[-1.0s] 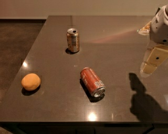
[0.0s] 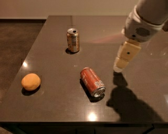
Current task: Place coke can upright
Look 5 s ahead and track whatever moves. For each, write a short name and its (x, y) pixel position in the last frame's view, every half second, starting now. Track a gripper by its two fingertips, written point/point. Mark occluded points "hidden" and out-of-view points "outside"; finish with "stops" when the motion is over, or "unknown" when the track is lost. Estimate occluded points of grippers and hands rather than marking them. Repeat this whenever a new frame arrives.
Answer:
red coke can: (93, 82) (93, 82) (93, 82) (93, 82) (93, 82) (93, 82) (94, 81) (97, 73) (99, 60) (105, 56) (109, 55)
robot gripper: (117, 70)/(123, 32) (101, 75)/(116, 42) (85, 80)/(110, 52) (73, 84)/(106, 61) (70, 86)/(105, 67) (77, 84)/(102, 70) (84, 81)/(99, 73) (87, 74)/(100, 65) (90, 62)/(101, 54) (95, 57)/(106, 48) (100, 54)/(112, 46)

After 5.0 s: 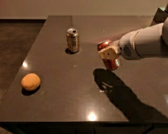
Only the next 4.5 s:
red coke can: (109, 55) (112, 50) (115, 45) (110, 46) (109, 47) (109, 48) (109, 49) (109, 50) (108, 49) (109, 52)
robot gripper: (100, 54)/(112, 46) (104, 49)/(115, 42) (108, 44)/(120, 38) (104, 45)/(116, 38) (103, 47)/(115, 39) (103, 48)/(115, 41) (103, 49)/(115, 42) (103, 50)/(115, 42) (102, 50)/(115, 42) (97, 57)/(126, 39)

